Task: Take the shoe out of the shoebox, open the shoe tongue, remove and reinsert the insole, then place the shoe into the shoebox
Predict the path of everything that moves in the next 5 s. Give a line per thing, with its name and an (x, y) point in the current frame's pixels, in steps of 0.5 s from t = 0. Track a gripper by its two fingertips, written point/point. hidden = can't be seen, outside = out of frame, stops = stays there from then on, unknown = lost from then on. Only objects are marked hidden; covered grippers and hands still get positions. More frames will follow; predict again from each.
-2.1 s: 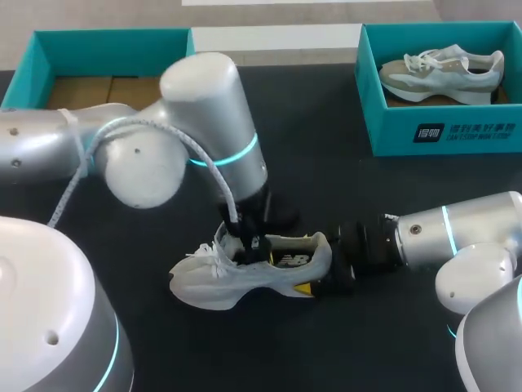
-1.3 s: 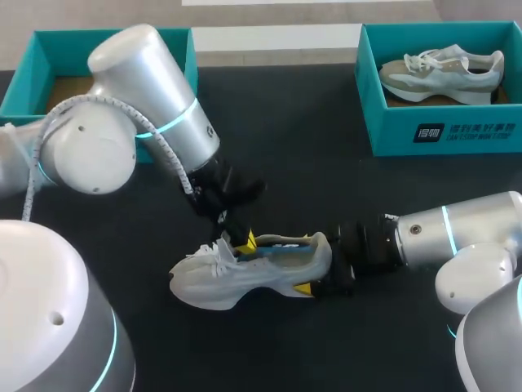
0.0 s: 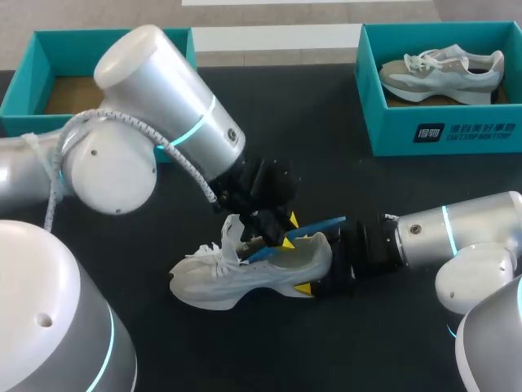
blue and black insole: (273, 247) (273, 247) (275, 246) (284, 235) (288, 201) (288, 176) (287, 151) (283, 120) (280, 117) (284, 103) (305, 75)
robot's left gripper: (293, 236)/(290, 250) (289, 232)/(288, 248) (294, 233)/(295, 246) (304, 233)/(304, 235) (306, 182)/(306, 184) (301, 136)/(300, 138) (295, 132)/(295, 134) (288, 96)/(288, 97) (286, 85)/(286, 84) (287, 79)/(287, 78) (307, 34)/(307, 33)

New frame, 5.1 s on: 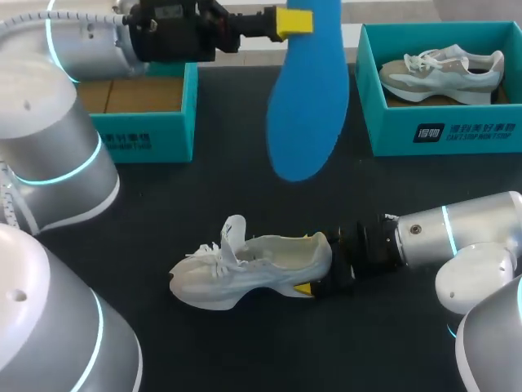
blue and black insole: (310, 69) (321, 95) (317, 109) stops
robot's left gripper: (311, 27)/(311, 26) (325, 46)/(325, 44) (321, 61)/(320, 60) stops
robot's right gripper: (295, 290)/(293, 256) (295, 290)/(293, 256) (295, 290)/(293, 256) (295, 291)/(293, 256) (297, 287)/(296, 247) (315, 278)/(314, 239) (330, 269)/(329, 230) (332, 269)/(330, 230) (315, 264)/(314, 225) (310, 270)/(311, 229) (298, 265)/(300, 223)

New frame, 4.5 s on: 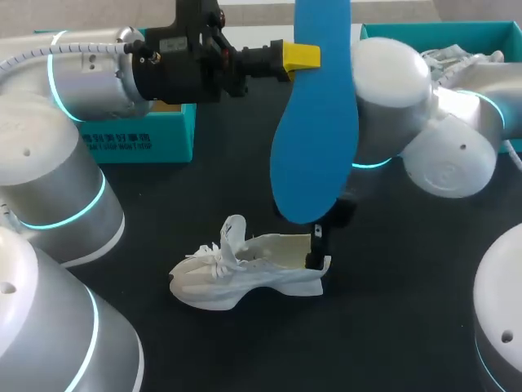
white sneaker: (249, 269) (249, 269) (249, 269) (249, 267) (253, 257) (261, 235) (268, 237) (275, 240) (279, 243) (277, 248) (277, 248)
robot's right gripper: (310, 270)/(311, 229) (298, 265)/(300, 223) (273, 257)/(274, 219) (265, 256)/(265, 240) (275, 247)/(276, 246) (285, 237)/(286, 236) (288, 244)/(290, 244) (294, 253)/(296, 253) (297, 251)/(298, 251) (286, 255)/(294, 256) (265, 239)/(302, 243)

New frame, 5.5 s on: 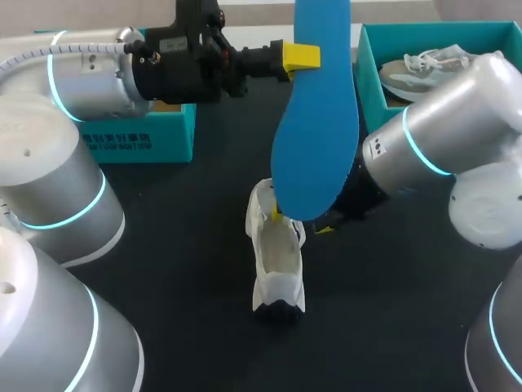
blue and black insole: (316, 109) (316, 109) (316, 109) (316, 109) (316, 109) (313, 105) (309, 99) (298, 97) (291, 93) (290, 94) (286, 99)
robot's left gripper: (320, 62)/(319, 61) (320, 62)/(319, 61) (320, 62)/(319, 61) (320, 62)/(319, 61) (320, 62)/(319, 61) (320, 62)/(319, 61) (318, 67)/(317, 66) (298, 83)/(297, 84) (288, 96)/(288, 98) stops
robot's right gripper: (275, 221)/(312, 232) (292, 191)/(322, 211) (320, 148)/(337, 177) (327, 127)/(333, 162) (324, 117)/(326, 155) (315, 125)/(317, 166) stops

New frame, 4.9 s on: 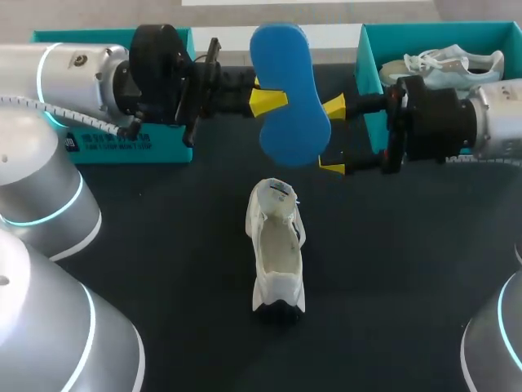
blue and black insole: (289, 96) (275, 113) (261, 131) (252, 145) (258, 157) (270, 166) (291, 164) (299, 163) (300, 166) (302, 171) (303, 179)
robot's left gripper: (286, 96)/(286, 98) (273, 117)/(272, 120) (245, 144)/(245, 147) (244, 149)/(244, 152) (251, 176)/(251, 178) (262, 182)/(262, 183) (290, 177)/(290, 178) (298, 181)/(298, 182) (297, 188)/(296, 190) (269, 168)/(266, 192) (262, 130)/(243, 170)
robot's right gripper: (316, 121)/(318, 163) (316, 121)/(318, 163) (316, 121)/(318, 163) (316, 121)/(318, 163) (315, 122)/(316, 166) (303, 124)/(307, 166) (295, 138)/(296, 153) (295, 144)/(295, 151) (297, 147)/(297, 149) (301, 149)/(301, 151) (302, 160)/(302, 162)

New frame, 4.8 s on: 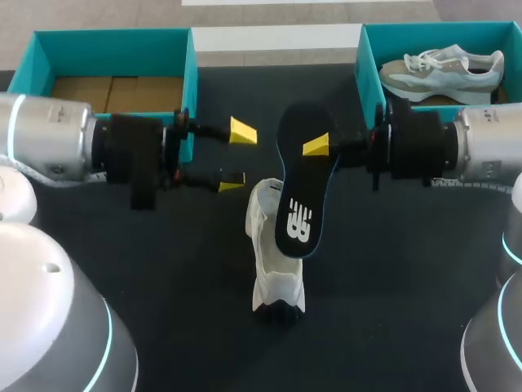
blue and black insole: (304, 176) (301, 184) (300, 182) (299, 182) (299, 182) (299, 182) (299, 181) (301, 182) (304, 184) stops
robot's left gripper: (254, 143)/(245, 182) (278, 123)/(245, 160) (292, 127)/(249, 162) (316, 124)/(261, 150) (328, 130)/(265, 143) (329, 134)/(265, 138) (336, 132)/(271, 135) (342, 126)/(278, 137) (312, 130)/(252, 153) (285, 133)/(235, 166) (274, 132)/(236, 172)
robot's right gripper: (303, 156)/(303, 158) (300, 165)/(300, 167) (298, 163)/(298, 165) (297, 164)/(297, 166) (296, 164)/(296, 166) (296, 164)/(296, 166) (296, 163)/(296, 165) (297, 163)/(298, 165) (301, 164)/(301, 166) (302, 165)/(302, 167) (302, 168)/(302, 170)

